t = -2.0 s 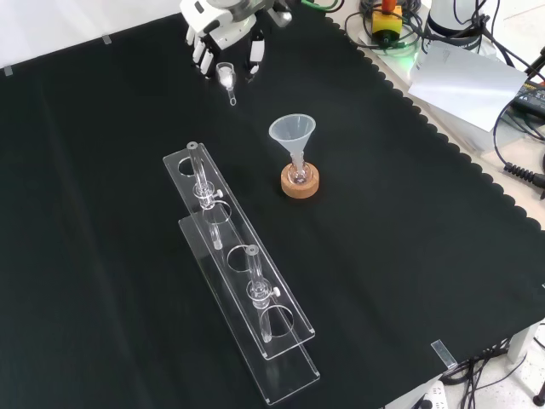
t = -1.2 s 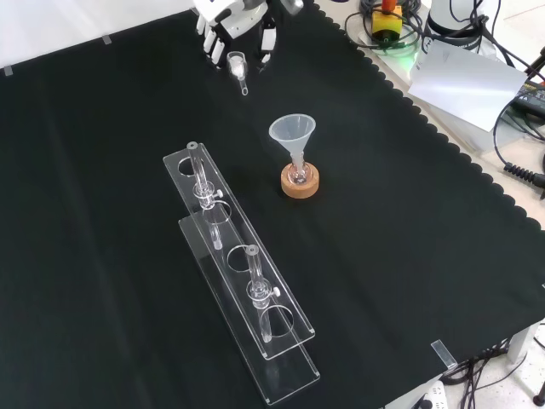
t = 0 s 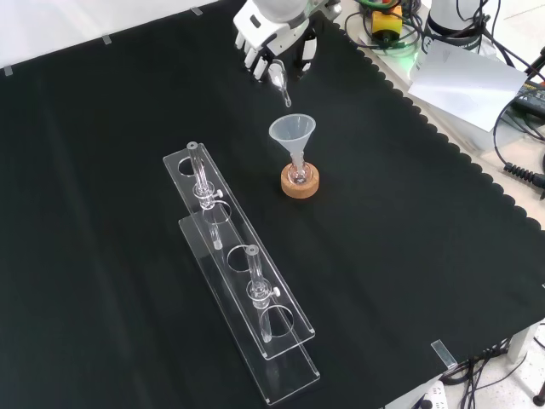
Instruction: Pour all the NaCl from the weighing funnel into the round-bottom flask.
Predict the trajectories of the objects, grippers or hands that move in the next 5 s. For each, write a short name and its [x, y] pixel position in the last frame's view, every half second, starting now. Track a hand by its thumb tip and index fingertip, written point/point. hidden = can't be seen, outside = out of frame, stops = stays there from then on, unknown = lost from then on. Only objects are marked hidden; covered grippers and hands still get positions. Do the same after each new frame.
glass weighing funnel: [278, 79] [276, 84] [274, 87] [273, 90] [275, 93] stops
white five-fingered robot hand: [301, 77]/[261, 81] [299, 81]/[259, 86] [296, 83]/[256, 90] [295, 85]/[255, 94] [296, 87]/[256, 97] [297, 87]/[258, 98] [298, 87]/[259, 99] stops

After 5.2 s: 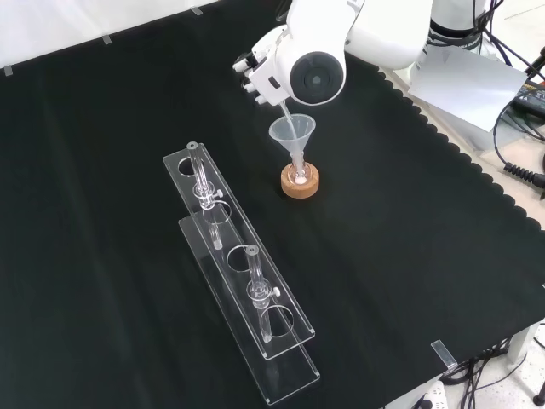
glass weighing funnel: [279, 95] [282, 96] [284, 99] [286, 101] [289, 102] hidden hidden hidden hidden hidden hidden
white five-fingered robot hand: [300, 88]/[261, 102] [301, 89]/[261, 103] [303, 90]/[263, 105] [304, 91]/[264, 106] [306, 92]/[266, 107] [308, 94]/[268, 109] stops

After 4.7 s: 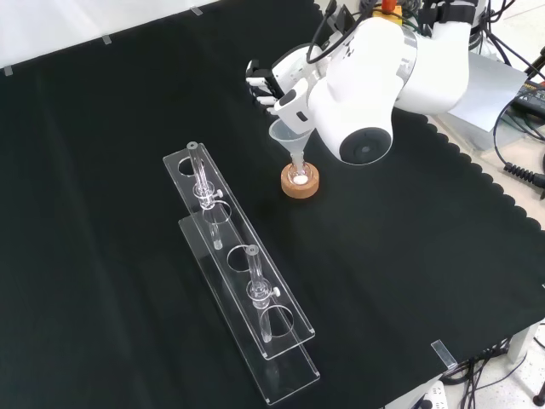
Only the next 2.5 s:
glass weighing funnel: hidden hidden [284, 96] [280, 94] [273, 89] [267, 86]
white five-fingered robot hand: [310, 99]/[271, 114] [307, 95]/[268, 110] [304, 90]/[264, 106] [299, 86]/[260, 100] [294, 81]/[254, 93] [290, 78]/[250, 87]

